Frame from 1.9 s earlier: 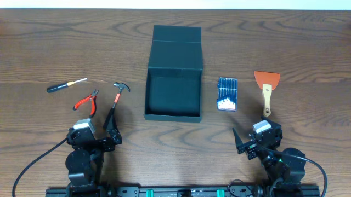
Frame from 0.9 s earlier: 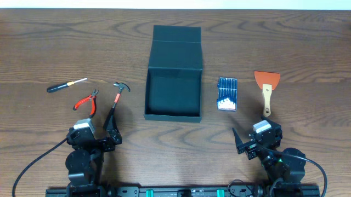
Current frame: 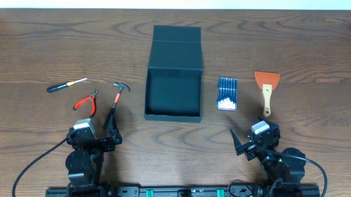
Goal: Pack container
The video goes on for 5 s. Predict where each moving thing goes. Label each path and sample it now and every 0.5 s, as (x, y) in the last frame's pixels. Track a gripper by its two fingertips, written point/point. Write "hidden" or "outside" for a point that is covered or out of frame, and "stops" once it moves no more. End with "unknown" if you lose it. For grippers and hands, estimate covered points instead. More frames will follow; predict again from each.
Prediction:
orange scraper with wooden handle: (267, 90) (267, 90) (267, 90) (267, 90) (267, 90) (267, 90) (265, 87) (256, 68) (247, 50) (178, 66) (170, 87)
left gripper: (77, 121)/(112, 116) (70, 114)/(110, 109) (57, 76)/(101, 69) (58, 67)/(101, 63) (59, 68)/(102, 65) (60, 72)/(103, 70) (60, 76)/(104, 74) stops
right gripper: (230, 130)/(259, 116) (239, 111)/(264, 100) (244, 60)/(270, 56) (257, 70)/(282, 70) (257, 84)/(280, 86) (259, 88)/(275, 89) (260, 86)/(270, 86) (253, 71)/(262, 70) (246, 56)/(253, 55) (186, 72)/(189, 66) (180, 89)/(179, 83)

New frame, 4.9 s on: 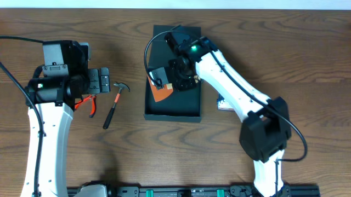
blue precision screwdriver set: (227, 94) (227, 94) (227, 94) (227, 94) (227, 94) (227, 94) (227, 94) (227, 94) (227, 94) (215, 84) (190, 78)
right gripper: (180, 89)/(179, 83) (180, 90)/(179, 84) (180, 90)/(179, 82) (180, 90)/(179, 80) (191, 85)/(198, 77) (209, 76)/(229, 75) (219, 78)/(245, 81) (216, 90)/(240, 92) (218, 91)/(238, 93) (208, 85)/(224, 80) (189, 87)/(196, 71)

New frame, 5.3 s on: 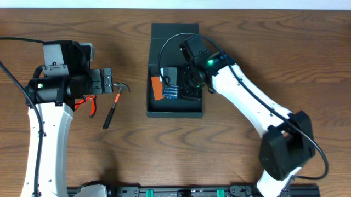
blue precision screwdriver set: (181, 92) (180, 103) (182, 106) stops
small claw hammer: (115, 105) (115, 105) (115, 105) (115, 105) (115, 105) (115, 105) (113, 106) (111, 101) (112, 89) hidden hidden
left gripper: (63, 77)/(107, 76) (63, 77)/(107, 76) (63, 77)/(107, 76) (64, 79)/(108, 78) (103, 92)/(128, 99) (110, 92)/(126, 97) (113, 93)/(122, 97) (116, 87)/(121, 90) (129, 79)/(134, 82) (157, 86)/(159, 91) (182, 93)/(183, 99)
right gripper: (185, 101)/(186, 84) (184, 111)/(185, 95) (184, 114)/(185, 95) (185, 88)/(193, 66) (232, 62)/(258, 63) (224, 73)/(249, 76) (225, 72)/(249, 75) (226, 70)/(250, 73) stops

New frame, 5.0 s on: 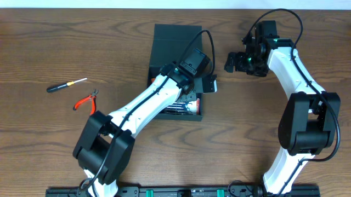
red-handled pliers: (88, 103) (88, 103) (88, 103) (88, 103) (88, 103) (88, 103) (88, 101) hidden hidden hidden (182, 88)
left gripper: (182, 93)/(183, 99) (180, 85)/(182, 93) (164, 75)/(170, 86) (82, 76)/(96, 81) (82, 93)/(95, 97) (84, 98)/(98, 104) (87, 98)/(96, 103) (125, 90)/(131, 98) (167, 82)/(169, 92) (184, 85)/(181, 95) (174, 79)/(172, 91)

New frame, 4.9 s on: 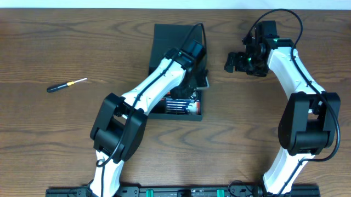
black and yellow screwdriver: (66, 85) hidden (66, 85) (66, 85) (66, 84) (65, 79) stops
left gripper: (185, 83)/(181, 96) (99, 57)/(114, 61) (47, 72)/(62, 72) (44, 86)/(58, 70) (54, 92)/(56, 75) (62, 88)/(61, 75) (62, 81)/(62, 72) (56, 80)/(56, 67) (54, 79)/(54, 65) (57, 81)/(57, 67) (60, 83)/(59, 71)

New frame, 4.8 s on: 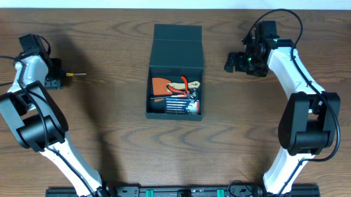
black and yellow screwdriver: (65, 74) (67, 79) (69, 84) (70, 84) (67, 83) hidden hidden hidden hidden hidden (174, 77)
left gripper: (59, 82)/(59, 68) (61, 85)/(60, 76) (64, 89)/(61, 83) (64, 87)/(63, 82) (61, 83)/(64, 78) (96, 81)/(99, 77) (141, 81)/(143, 76) (177, 81)/(178, 76) (178, 80)/(178, 75) (173, 76)/(174, 70) (149, 59)/(153, 51)

